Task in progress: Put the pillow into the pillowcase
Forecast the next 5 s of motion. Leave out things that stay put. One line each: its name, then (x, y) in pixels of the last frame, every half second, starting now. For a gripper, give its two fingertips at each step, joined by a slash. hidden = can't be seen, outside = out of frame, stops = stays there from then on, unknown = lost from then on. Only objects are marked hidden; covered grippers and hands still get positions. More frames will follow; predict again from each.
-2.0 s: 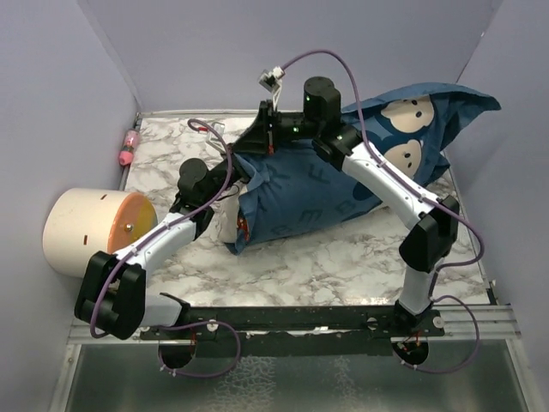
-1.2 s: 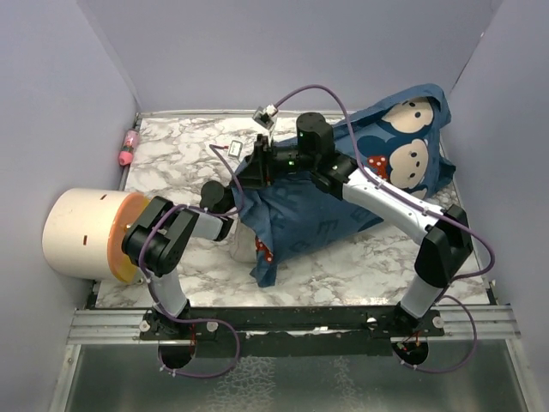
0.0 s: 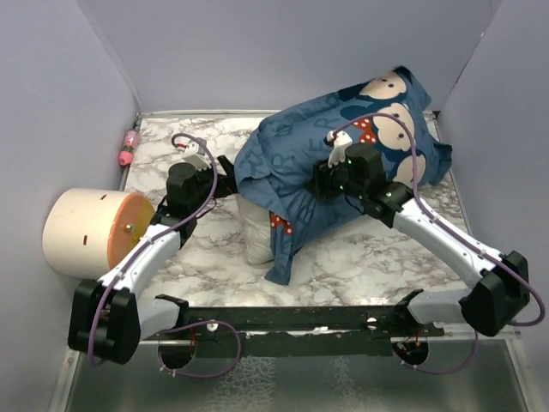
white pillow: (330, 163) (322, 154) (319, 150) (319, 150) (319, 153) (318, 156) (299, 155) (295, 148) (293, 143) (295, 140) (296, 138)
blue cartoon-print pillowcase: (338, 156) (329, 148) (326, 144) (326, 144) (324, 148) (321, 155) (301, 155) (300, 147) (303, 136) (306, 129) (306, 126)
robot's left gripper: (231, 177)/(252, 174) (226, 223)/(244, 220) (241, 219)/(254, 214) (256, 209)/(261, 206) (263, 203)/(263, 203) (270, 203)/(270, 203) (273, 169)/(273, 169) (270, 172)/(270, 172) (277, 149)/(278, 149) (285, 142)/(286, 142) (290, 135)/(290, 135)
robot's right gripper: (308, 183)/(320, 178) (289, 180)/(308, 161) (251, 206)/(271, 186) (264, 195)/(265, 194) (260, 195)/(283, 172) (265, 197)/(267, 195) (196, 170)/(197, 168) (243, 222)/(250, 186) (290, 236)/(313, 210) (292, 204)/(316, 189) (321, 182)/(326, 179)

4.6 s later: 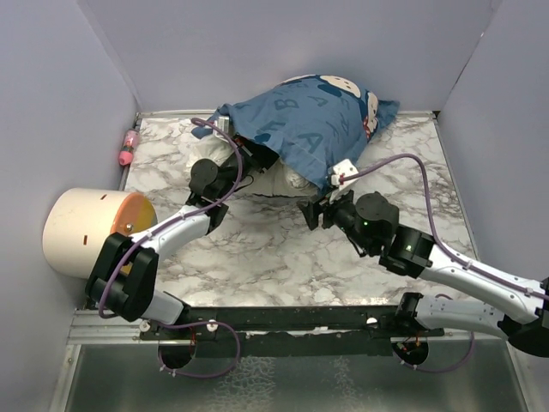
white pillow: (295, 139) (297, 137) (294, 131) (295, 138) (302, 158) (317, 160) (326, 153) (327, 153) (328, 154) (330, 156) (333, 165)
blue cartoon-print pillowcase: (306, 128) (306, 125) (308, 120) (311, 128) (319, 150) (333, 154) (341, 148) (343, 146) (345, 144) (347, 144) (351, 155)
robot's left gripper: (287, 139)/(287, 139) (290, 135)/(291, 135) (281, 121)/(281, 121) (262, 132)/(262, 132) (249, 145)/(249, 145) (242, 173)/(242, 173) (243, 158)/(243, 158) (243, 158)/(243, 158) (248, 160)/(249, 160) (288, 188)/(288, 188) (244, 210)/(262, 207)
robot's right gripper: (298, 200)/(318, 187) (323, 180)/(324, 179) (263, 131)/(264, 129) (223, 130)/(224, 128) (189, 122)/(190, 121) (203, 179)/(213, 163) (258, 180)/(279, 146) (268, 209)/(290, 198) (285, 182)/(286, 182) (302, 156)/(303, 155) (296, 178)/(299, 176)

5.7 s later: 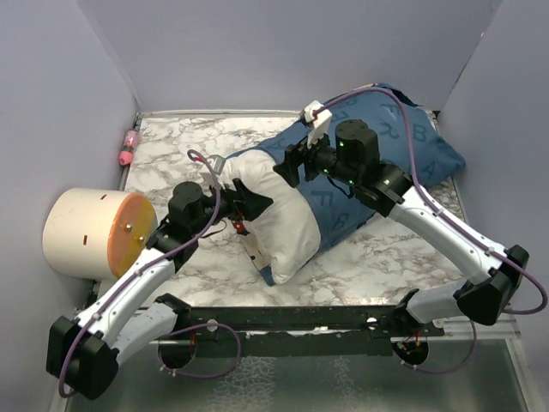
white pillow: (336, 179) (339, 176) (339, 179) (335, 182) (334, 178) (331, 178) (328, 180) (329, 180) (332, 171) (333, 168) (350, 177)
blue cartoon-print pillowcase: (356, 170) (359, 168) (352, 174) (339, 183) (339, 176) (341, 172) (343, 169) (343, 168) (347, 161) (348, 160) (365, 173)
robot's left gripper: (256, 197)/(273, 200) (270, 192)/(280, 193) (289, 184)/(289, 184) (300, 179)/(300, 179) (288, 200)/(292, 201) (265, 216)/(278, 215) (261, 234)/(278, 233) (287, 252)/(306, 251) (300, 222)/(300, 222) (296, 216)/(297, 216) (297, 214)/(297, 214)
robot's right gripper: (274, 167)/(294, 150) (288, 172)/(289, 171) (260, 176)/(261, 176) (259, 170)/(259, 169) (273, 215)/(277, 209) (303, 209)/(320, 187) (318, 225)/(337, 213) (326, 228)/(345, 219) (333, 229)/(334, 229) (329, 224)/(347, 216) (334, 207)/(338, 206)

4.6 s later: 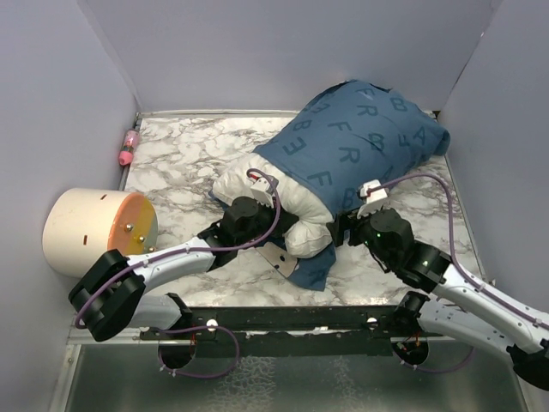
white pillow: (333, 167) (355, 180) (377, 192) (388, 200) (384, 203) (381, 209) (384, 211) (359, 189) (333, 168) (322, 159) (320, 161)
blue cartoon-print pillowcase: (348, 160) (369, 177) (390, 194) (401, 204) (399, 205) (400, 209) (401, 212) (370, 188) (337, 164) (325, 153) (326, 153)
robot's left gripper: (296, 216)/(297, 216) (296, 210)/(296, 210) (304, 185)/(304, 186) (315, 210)/(315, 211) (314, 215)/(315, 215) (291, 227)/(309, 238) (262, 186)/(283, 191) (293, 198)/(294, 198) (287, 189)/(288, 189) (274, 196)/(282, 193) (248, 206)/(258, 204)
robot's right gripper: (328, 222)/(352, 213) (328, 207)/(329, 207) (299, 211)/(300, 210) (315, 227)/(316, 226) (304, 229)/(304, 228) (317, 230)/(322, 205) (290, 172)/(315, 157) (295, 160)/(296, 159) (260, 177)/(261, 176) (270, 204)/(281, 173) (269, 233)/(272, 197)

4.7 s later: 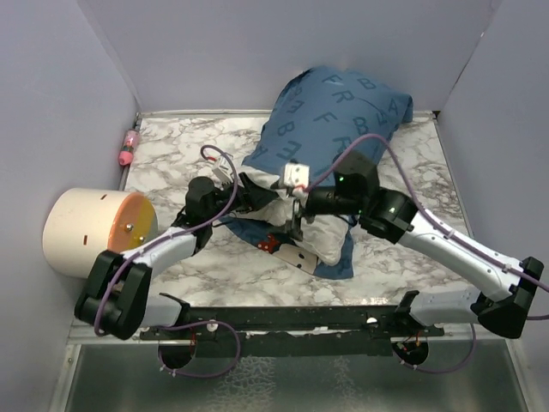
white pillow: (321, 160) (319, 161) (319, 155) (319, 149) (319, 144) (324, 142) (328, 141) (329, 141) (332, 140) (332, 145) (324, 152)
blue cartoon-print pillowcase: (326, 153) (326, 153) (328, 148) (331, 143) (333, 139) (338, 137) (342, 136) (343, 136) (345, 136) (343, 141) (334, 150)
robot's left gripper: (266, 194)/(277, 193) (243, 213)/(250, 212) (244, 228)/(251, 226) (263, 221)/(269, 218) (279, 213)/(283, 210) (283, 206)/(294, 198) (286, 205)/(289, 203) (287, 203)/(295, 197) (294, 197)/(299, 192) (291, 196)/(291, 196) (267, 210)/(267, 210)
robot's right gripper: (267, 227)/(270, 187) (276, 228)/(283, 195) (285, 191)/(286, 190) (288, 158)/(289, 156) (286, 159)/(287, 158) (288, 157)/(290, 156) (291, 156)/(292, 155) (291, 155)/(293, 154) (293, 155)/(294, 154) (304, 159)/(306, 158) (306, 166)/(308, 165)

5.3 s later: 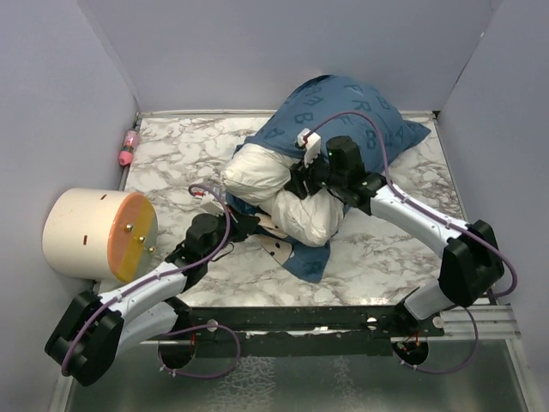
white pillow: (319, 154) (309, 165) (307, 167) (307, 162) (306, 158) (304, 161) (304, 162) (306, 159) stops
blue cartoon-print pillowcase: (333, 151) (328, 155) (327, 157) (325, 156) (324, 155) (324, 153) (323, 154) (322, 156) (320, 158) (318, 160) (313, 161)
robot's left gripper: (259, 217)/(259, 217) (259, 221)/(259, 221) (257, 226)/(257, 226) (250, 228)/(251, 228) (251, 231)/(251, 231) (254, 227)/(254, 227) (257, 224)/(257, 224) (255, 222)/(255, 222) (253, 224)/(253, 224) (252, 222)/(252, 222) (247, 220)/(247, 220)
robot's right gripper: (287, 185)/(298, 174) (275, 216)/(276, 181) (281, 233)/(281, 231) (271, 205)/(272, 204) (260, 230)/(266, 218) (279, 235)/(277, 205) (300, 262)/(298, 231) (277, 195)/(277, 193) (274, 210)/(274, 209) (267, 223)/(268, 221) (263, 238)/(265, 234)

